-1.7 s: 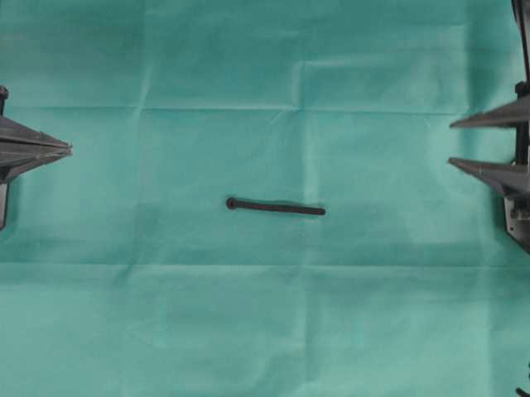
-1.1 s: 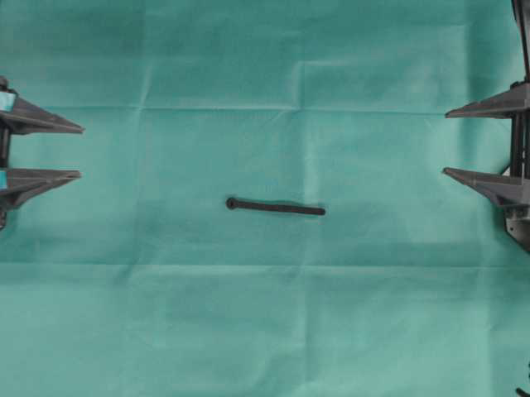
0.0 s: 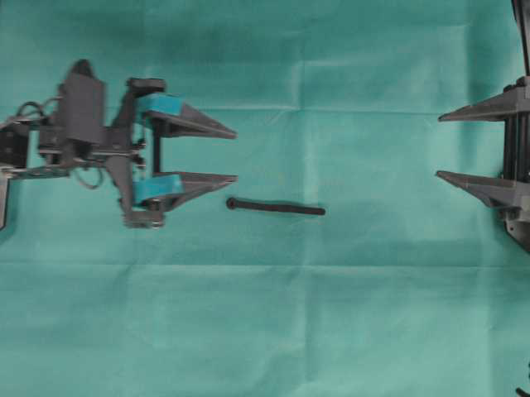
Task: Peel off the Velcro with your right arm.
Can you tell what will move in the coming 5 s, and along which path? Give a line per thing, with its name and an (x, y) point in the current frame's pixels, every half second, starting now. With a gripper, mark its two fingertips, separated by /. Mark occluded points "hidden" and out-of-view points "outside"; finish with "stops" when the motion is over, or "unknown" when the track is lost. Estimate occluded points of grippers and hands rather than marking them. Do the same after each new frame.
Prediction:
black Velcro strap: (275, 207) (275, 207) (275, 207) (275, 207) (275, 207) (275, 207) (275, 200) (273, 197) (268, 194) (254, 183) (238, 175)
robot's left gripper: (238, 134)/(237, 184) (268, 148)/(268, 195) (269, 169)/(269, 212) (276, 183)/(276, 222) (279, 192)/(279, 229) (280, 195)/(281, 230) (279, 206)/(279, 211) (275, 202)/(275, 207) (268, 198)/(268, 204) (252, 187)/(253, 193) (236, 181)/(237, 187)
robot's right gripper: (447, 179)/(446, 120) (448, 180)/(447, 120) (448, 180)/(447, 121) (448, 182)/(447, 122) (448, 182)/(447, 123) (447, 183)/(446, 124) (447, 183)/(446, 124) (447, 183)/(446, 124) (446, 175)/(445, 111) (418, 179)/(417, 113) (372, 182)/(371, 119)

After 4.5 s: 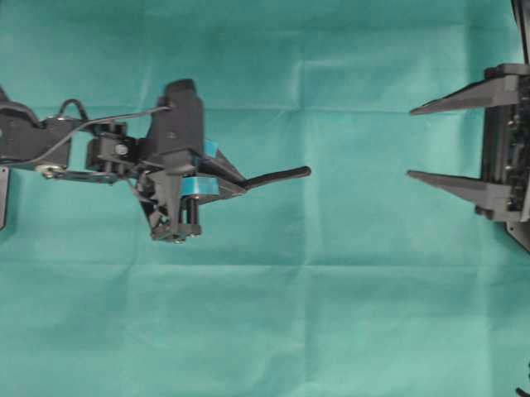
black Velcro strap: (253, 183) (238, 175) (223, 167) (217, 166) (216, 164) (216, 163) (215, 162) (214, 161) (213, 160) (209, 155) (207, 153)
robot's left gripper: (252, 187)/(252, 193) (236, 181)/(236, 187) (216, 171)/(217, 176) (213, 172)/(214, 177) (213, 172)/(214, 177) (213, 167)/(213, 172) (213, 166)/(213, 171) (212, 167)/(213, 171) (210, 164)/(211, 169) (202, 157)/(202, 162) (204, 159)/(204, 164)
robot's right gripper: (416, 180)/(416, 113) (371, 182)/(370, 119) (331, 173)/(330, 113) (309, 172)/(308, 113) (287, 172)/(284, 114) (279, 174)/(275, 116) (278, 175)/(273, 118) (272, 175)/(268, 118) (271, 179)/(266, 122) stops

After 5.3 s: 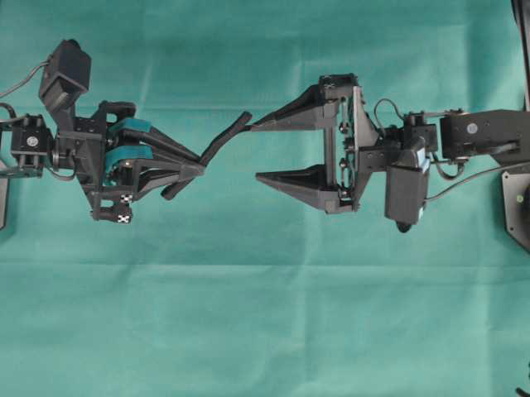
robot's left gripper: (204, 160)/(204, 165) (204, 162)/(204, 167) (204, 162)/(204, 167) (204, 164)/(204, 168) (204, 165)/(204, 170) (204, 166)/(204, 171) (204, 167)/(204, 172) (204, 168)/(204, 172) (204, 171)/(204, 176) stops
robot's right gripper: (264, 182)/(258, 125) (259, 181)/(253, 124) (257, 176)/(252, 121) (253, 145)/(253, 141) (252, 140)/(252, 140) (252, 141)/(252, 141) (252, 141)/(252, 141) (252, 153)/(251, 129) (244, 150)/(242, 130) (243, 137)/(243, 137) (244, 147)/(244, 147)

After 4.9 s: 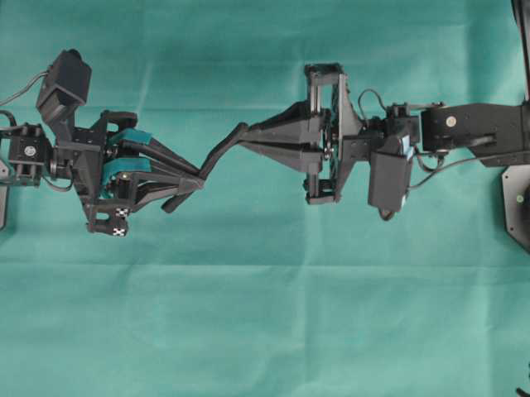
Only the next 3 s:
black Velcro strap: (207, 165) (208, 167) (212, 172) (212, 175) (210, 178) (208, 176) (207, 174)
robot's right gripper: (245, 142)/(245, 142) (242, 168)/(242, 167) (237, 184)/(237, 183) (223, 197)/(223, 197) (220, 213)/(220, 213) (222, 220)/(222, 220) (227, 220)/(227, 220)

